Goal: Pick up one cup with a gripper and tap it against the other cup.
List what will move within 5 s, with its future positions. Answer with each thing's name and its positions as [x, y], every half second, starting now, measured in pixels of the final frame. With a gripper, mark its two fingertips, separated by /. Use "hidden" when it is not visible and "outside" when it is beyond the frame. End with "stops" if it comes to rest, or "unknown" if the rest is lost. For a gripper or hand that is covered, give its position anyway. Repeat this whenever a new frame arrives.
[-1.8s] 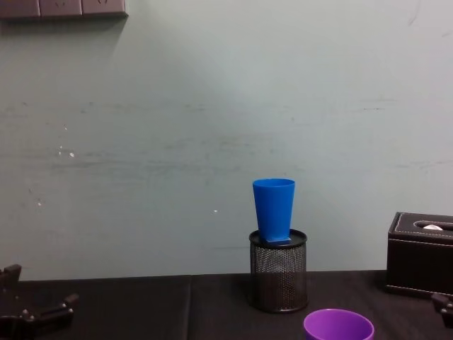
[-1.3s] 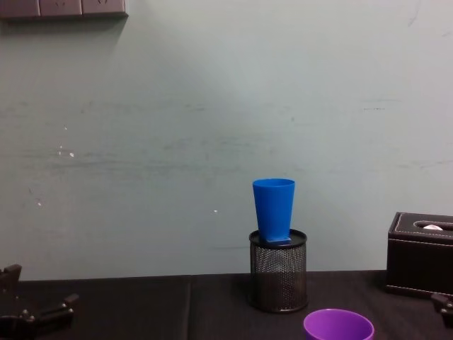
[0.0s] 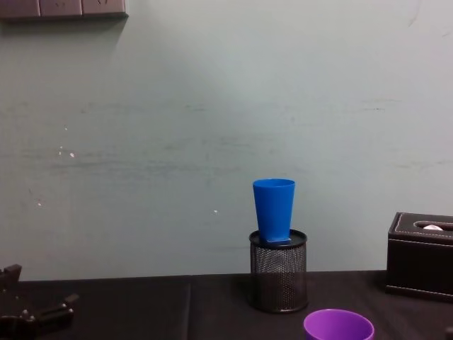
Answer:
purple cup: [338, 339] [338, 339] [338, 339] [338, 339] [338, 339] [338, 339] [338, 339] [336, 337] [330, 260] [321, 217] [318, 206]
right gripper: [449, 334]/[452, 306] [381, 338]/[407, 321] [334, 339]/[373, 327] [320, 339]/[359, 320] [312, 339]/[348, 317] [315, 339]/[343, 319] [314, 338]/[342, 315] [311, 333]/[339, 304] [303, 246]/[331, 225] [294, 200]/[323, 183] [291, 188]/[320, 172]

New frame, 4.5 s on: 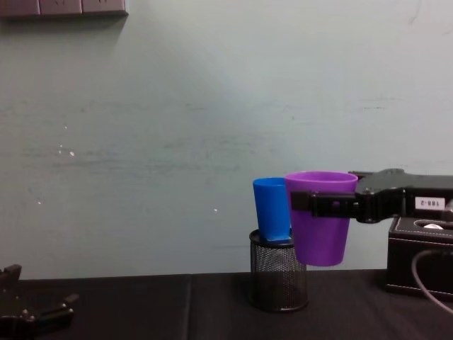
purple cup: [321, 217] [318, 206] [318, 206] [318, 206] [318, 206] [318, 206] [318, 206] [318, 206] [318, 206] [307, 208] [289, 208]
right gripper: [294, 200]/[323, 183] [291, 188]/[320, 172] [291, 188]/[320, 173] [291, 188]/[320, 173] [292, 188]/[321, 173] [292, 188]/[321, 173] [292, 188]/[321, 173] [292, 188]/[321, 173] [292, 188]/[321, 173] [282, 191]/[311, 176] [264, 192]/[293, 179]

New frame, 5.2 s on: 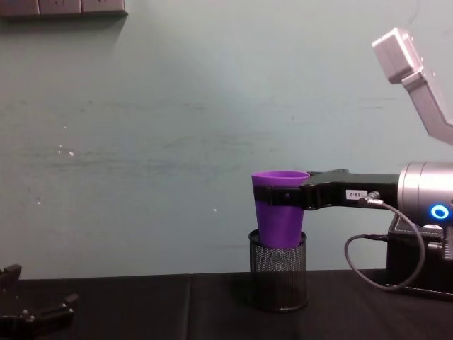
purple cup: [280, 208] [281, 200] [282, 191] [286, 191] [285, 187] [285, 185] [284, 183] stops
right gripper: [256, 193]/[285, 180] [258, 185]/[285, 174] [260, 177]/[286, 167] [263, 177]/[290, 167] [262, 174]/[289, 164] [262, 171]/[289, 161] [262, 170]/[288, 159] stops

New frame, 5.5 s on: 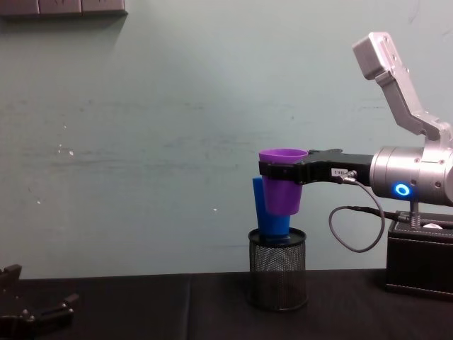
purple cup: [282, 181] [282, 181] [282, 181] [282, 181] [283, 184] [290, 187] [297, 191] [306, 201] [314, 211] stops
right gripper: [261, 168]/[287, 158] [261, 168]/[287, 158] [261, 168]/[287, 158] [260, 167]/[287, 158] [261, 168]/[288, 159] [267, 170]/[296, 160] [274, 174]/[303, 163] [282, 184]/[310, 171] [289, 193]/[317, 177] stops

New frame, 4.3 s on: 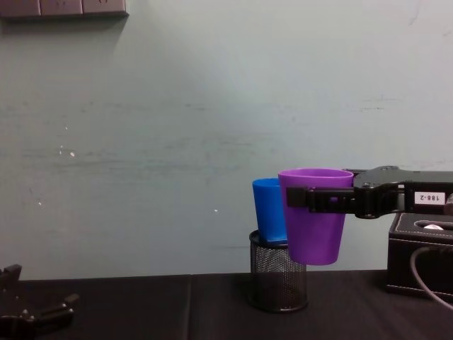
purple cup: [314, 215] [315, 214] [314, 215] [311, 231] [327, 277] [336, 325] [339, 339] [341, 339] stops
right gripper: [290, 197]/[318, 180] [290, 196]/[318, 179] [289, 197]/[317, 180] [286, 213]/[314, 196] [301, 263]/[329, 240] [312, 321]/[339, 291] [316, 338]/[342, 312] [319, 339]/[344, 317] [318, 332]/[345, 307] [318, 311]/[347, 283] [317, 290]/[349, 258]

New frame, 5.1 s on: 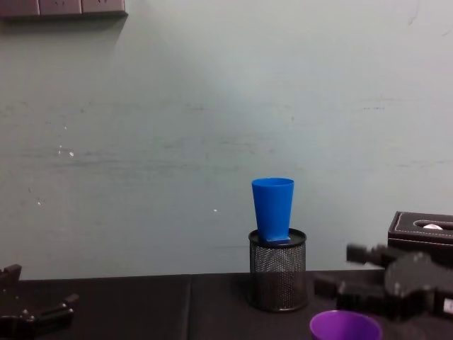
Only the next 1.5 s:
right gripper: [317, 286]/[350, 253] [361, 249]/[408, 231] [393, 273]/[448, 259] [389, 278]/[444, 265]

